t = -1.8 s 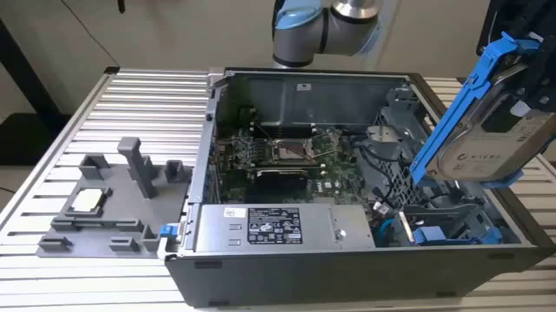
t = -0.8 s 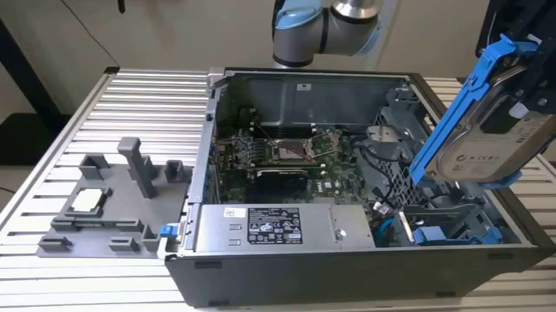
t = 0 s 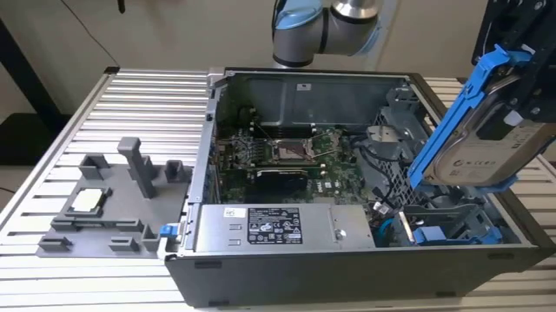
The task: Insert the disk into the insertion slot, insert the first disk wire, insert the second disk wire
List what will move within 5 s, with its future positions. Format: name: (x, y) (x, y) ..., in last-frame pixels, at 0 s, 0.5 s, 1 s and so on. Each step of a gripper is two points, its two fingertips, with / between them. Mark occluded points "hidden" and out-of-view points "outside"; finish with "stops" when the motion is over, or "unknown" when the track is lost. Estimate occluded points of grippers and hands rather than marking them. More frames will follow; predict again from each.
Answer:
hard disk in blue caddy: (500, 127) (500, 131) (500, 135) (500, 139) (499, 143) (499, 147) (499, 151) (498, 153) (497, 155) (495, 158) (493, 161)
gripper: (473, 121)/(487, 137) (472, 125)/(486, 141) (472, 128)/(486, 145) (472, 132)/(485, 148) (472, 136)/(485, 152) (472, 140)/(485, 156) (472, 142)/(485, 159) (471, 145)/(484, 161) (471, 146)/(483, 162) (469, 149)/(482, 165) (468, 152)/(480, 169)

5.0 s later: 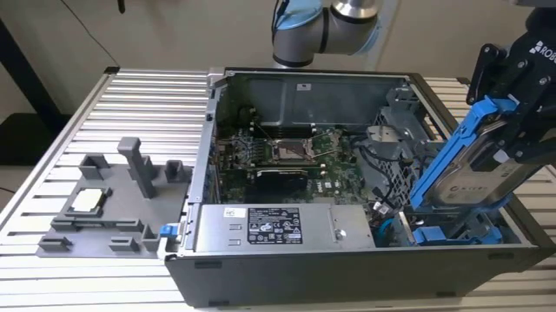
hard disk in blue caddy: (493, 161) (491, 164) (489, 167) (487, 170) (486, 172) (485, 175) (482, 177) (480, 180) (477, 183) (475, 185) (472, 189)
gripper: (468, 152)/(480, 169) (467, 155)/(480, 171) (466, 158)/(478, 174) (465, 161)/(477, 177) (464, 164)/(476, 180) (462, 167)/(474, 183) (460, 170)/(472, 186) (459, 173)/(470, 189) (456, 176)/(467, 192) (454, 180)/(464, 195) (451, 183)/(461, 199)

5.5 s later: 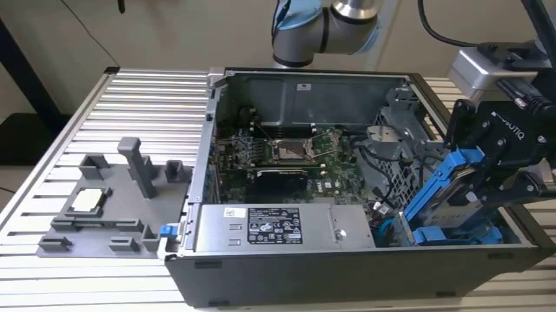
hard disk in blue caddy: (469, 192) (465, 196) (463, 198) (463, 198) (439, 222) (430, 231) stops
gripper: (447, 188)/(457, 203) (443, 192)/(453, 208) (442, 194)/(451, 209) (442, 194)/(451, 210) (441, 193)/(452, 211) (439, 187)/(457, 216) (440, 185)/(458, 214) (443, 182)/(462, 211) (444, 179)/(463, 208) (444, 174)/(462, 204) (445, 168)/(462, 197)

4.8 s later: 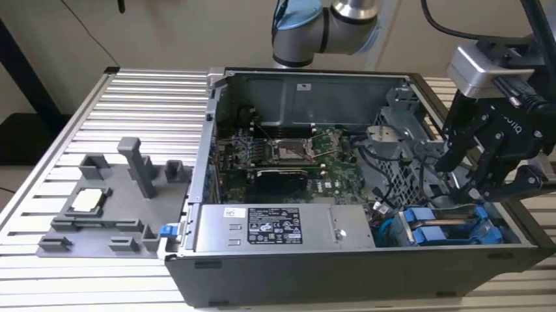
gripper: (444, 170)/(461, 199) (449, 165)/(465, 194) (449, 158)/(465, 187) (452, 158)/(468, 187) (459, 158)/(476, 187) (468, 158)/(485, 187) (473, 158)/(491, 187) stops

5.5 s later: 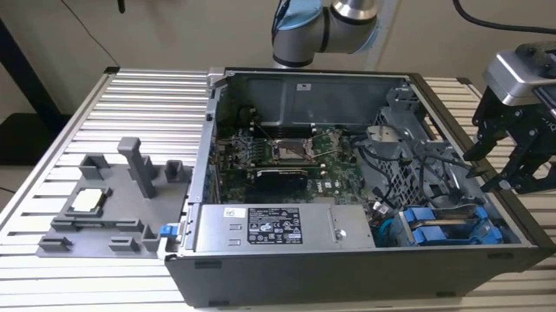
gripper: (472, 159)/(490, 188) (473, 163)/(486, 184) (477, 170)/(481, 177) (477, 171)/(481, 177) (477, 171)/(481, 177) (477, 171)/(481, 177) (474, 175)/(478, 181) (471, 179)/(475, 185) (470, 183)/(474, 189) stops

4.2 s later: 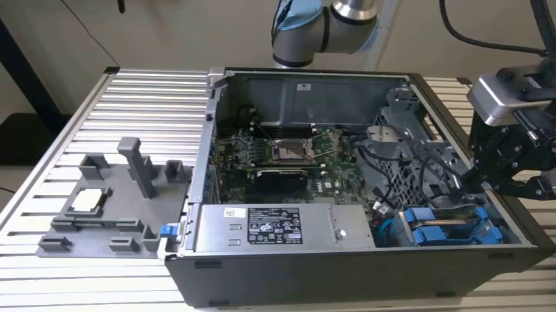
gripper: (470, 183)/(474, 189) (469, 183)/(473, 189) (466, 186)/(470, 192) (465, 190)/(469, 196) (466, 195)/(469, 201) (466, 198)/(469, 204) (465, 200)/(469, 207) stops

